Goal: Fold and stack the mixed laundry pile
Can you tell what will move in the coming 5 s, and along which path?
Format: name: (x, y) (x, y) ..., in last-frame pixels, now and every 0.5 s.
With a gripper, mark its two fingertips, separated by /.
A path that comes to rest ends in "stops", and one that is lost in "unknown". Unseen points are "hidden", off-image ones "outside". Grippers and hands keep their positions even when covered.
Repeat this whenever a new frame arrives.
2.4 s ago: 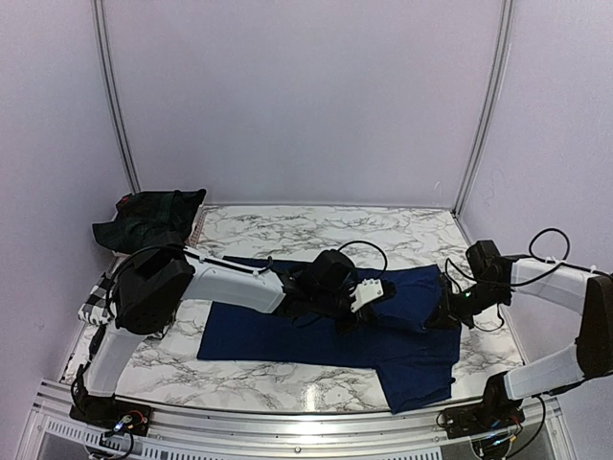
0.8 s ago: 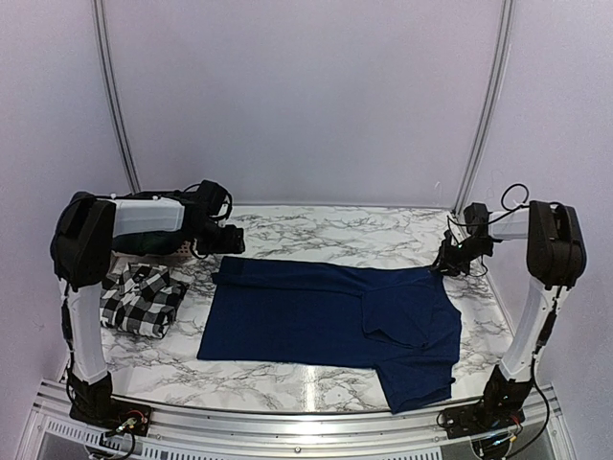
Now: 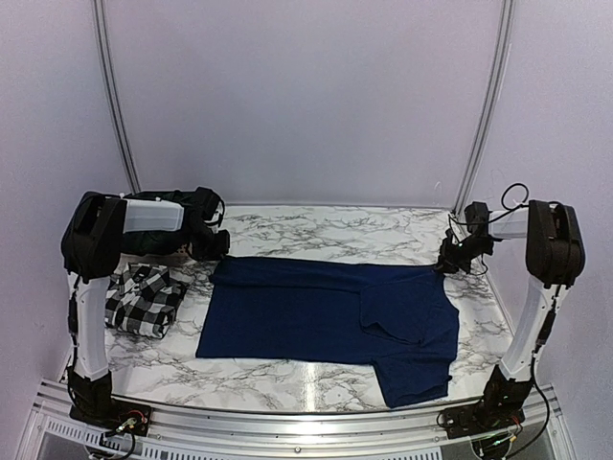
navy blue t-shirt: (338, 317) (338, 305) (339, 304) (334, 299) (319, 287) stops
robot's left gripper: (224, 257)/(224, 257) (212, 245)/(225, 242) (222, 254)/(232, 253) (224, 273)/(231, 274) (201, 250)/(232, 252) (183, 238)/(215, 231) (183, 320)/(203, 313) (186, 319)/(205, 312) (192, 313)/(213, 308) stops
robot's right gripper: (435, 269)/(435, 269) (432, 246)/(439, 250) (422, 241)/(430, 246) (399, 284)/(406, 289) (398, 243)/(410, 249) (417, 262)/(437, 273) (425, 336)/(436, 344) (423, 321)/(431, 327) (416, 328)/(424, 332) (418, 341)/(418, 341) (413, 369)/(423, 374)

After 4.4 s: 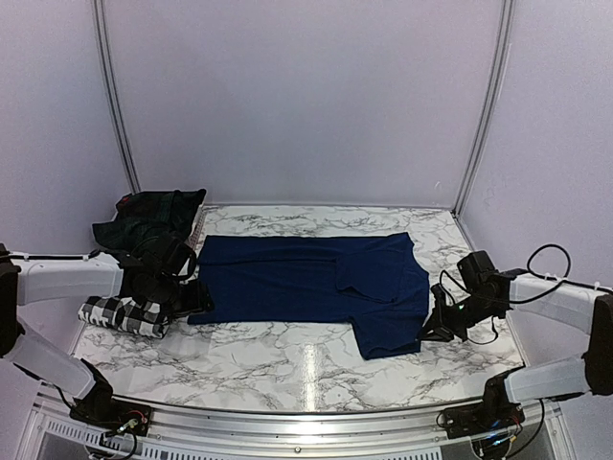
navy blue t-shirt: (318, 286) (318, 286) (318, 286) (318, 286) (318, 286) (319, 287) (317, 290) (313, 282) (309, 276) stops
robot's left gripper: (193, 311)/(213, 307) (190, 311)/(212, 307) (185, 313)/(206, 308) (184, 318)/(203, 312) (178, 326)/(198, 321) (192, 321)/(193, 321) (187, 324)/(187, 324) (189, 299)/(189, 299) (191, 278)/(191, 278) (190, 276)/(190, 276) (192, 269)/(192, 269)
robot's right gripper: (418, 336)/(418, 336) (413, 371)/(420, 374) (422, 333)/(430, 337) (411, 340)/(420, 343) (416, 340)/(416, 340) (419, 332)/(419, 332) (420, 329)/(420, 329) (421, 294)/(421, 294) (415, 275)/(415, 275) (412, 268)/(412, 268) (407, 262)/(407, 262)

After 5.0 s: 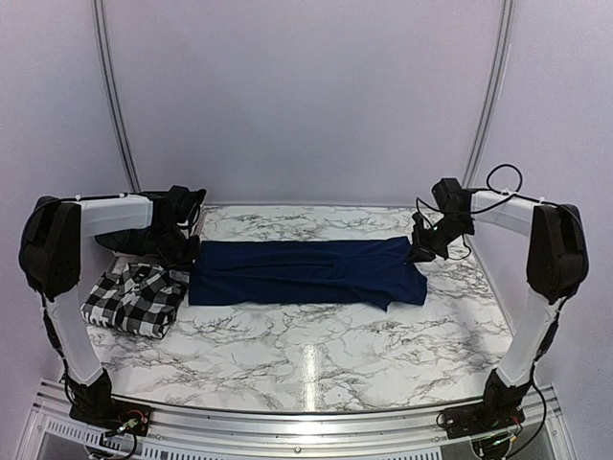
navy blue t-shirt: (308, 272) (308, 271) (307, 269) (306, 268) (306, 268) (306, 268) (312, 272) (323, 283) stops
robot's left gripper: (192, 269)/(192, 269) (193, 264)/(193, 264) (191, 264)/(191, 264) (188, 266)/(195, 265) (183, 272)/(201, 270) (188, 287)/(210, 286) (192, 293)/(202, 294) (205, 311)/(205, 311) (215, 263)/(236, 268) (366, 277)/(377, 296) (407, 297)/(414, 314)
robot's right gripper: (407, 260)/(407, 260) (401, 253)/(401, 253) (400, 254)/(400, 254) (391, 247)/(396, 249) (415, 269)/(424, 273) (407, 282)/(416, 286) (426, 281)/(426, 281) (439, 316)/(439, 316) (433, 275)/(444, 280) (423, 290)/(433, 296) (422, 292)/(432, 298)

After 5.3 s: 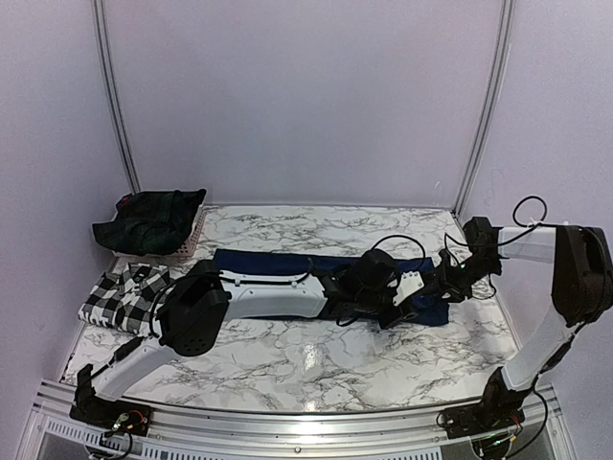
robot's left gripper: (411, 303)/(416, 316) (407, 300)/(411, 310) (406, 305)/(410, 313) (402, 308)/(405, 317) (390, 293)/(390, 293) (383, 253)/(383, 253) (374, 245)/(374, 245) (360, 257)/(364, 261) (326, 250)/(345, 269) (269, 227)/(301, 235) (251, 250)/(284, 258)
robot's right gripper: (424, 293)/(435, 299) (425, 295)/(434, 300) (428, 297)/(430, 298) (429, 298)/(429, 298) (430, 278)/(430, 278) (427, 261)/(427, 261) (421, 251)/(421, 251) (414, 259)/(414, 259) (413, 289)/(415, 291) (411, 243)/(424, 248) (374, 282)/(382, 284)

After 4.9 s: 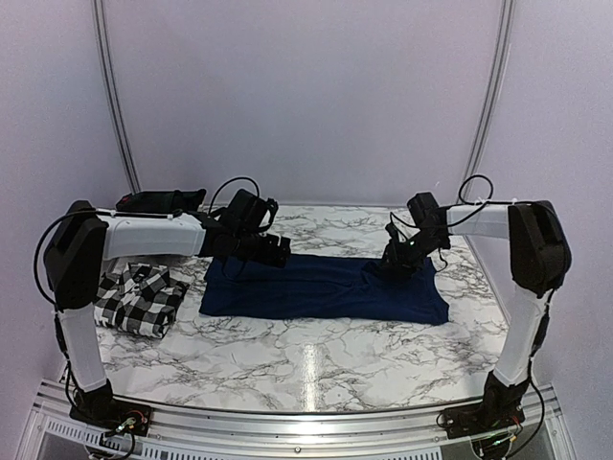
navy blue t-shirt: (324, 287) (324, 287) (324, 287) (324, 287) (324, 287) (323, 286) (323, 286) (321, 286) (299, 291) (293, 299) (293, 298)
robot's left gripper: (255, 246)/(288, 253) (239, 269)/(271, 276) (210, 277)/(238, 283) (204, 272)/(221, 273) (212, 282)/(216, 282) (208, 268)/(208, 268) (205, 256)/(226, 259) (232, 268)/(248, 272) (211, 307)/(225, 310) (203, 275)/(223, 277) (211, 285)/(229, 291)
robot's right gripper: (378, 270)/(386, 272) (371, 278)/(383, 281) (390, 280)/(404, 282) (404, 307)/(418, 311) (407, 308)/(419, 311) (408, 308)/(420, 311) (416, 289)/(429, 293) (419, 314)/(428, 317) (400, 259)/(408, 260) (390, 231)/(399, 232) (374, 264)/(381, 265)

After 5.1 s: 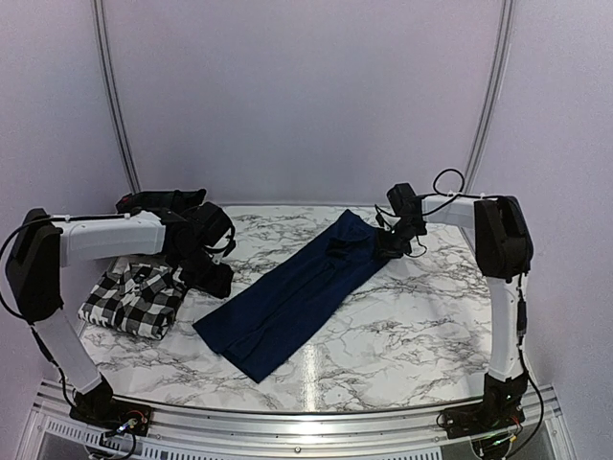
navy blue t-shirt: (293, 298) (321, 285) (324, 287) (333, 296) (336, 298) (335, 298) (346, 286) (345, 295) stops
robot's left gripper: (210, 288)/(229, 294) (259, 301)/(272, 313) (315, 337)/(322, 347) (370, 386)/(376, 396) (333, 297)/(353, 306) (283, 303)/(300, 309) (309, 337)/(321, 345) (299, 353)/(317, 364) (284, 355)/(301, 360) (271, 369)/(288, 371) (287, 370)/(301, 371)
robot's right gripper: (375, 258)/(382, 259) (375, 224)/(388, 225) (396, 208)/(412, 211) (408, 230)/(424, 233) (393, 252)/(402, 254) (367, 276)/(373, 277) (366, 258)/(373, 258) (386, 284)/(397, 285) (370, 348)/(378, 348) (382, 365)/(392, 365) (391, 377)/(402, 378)

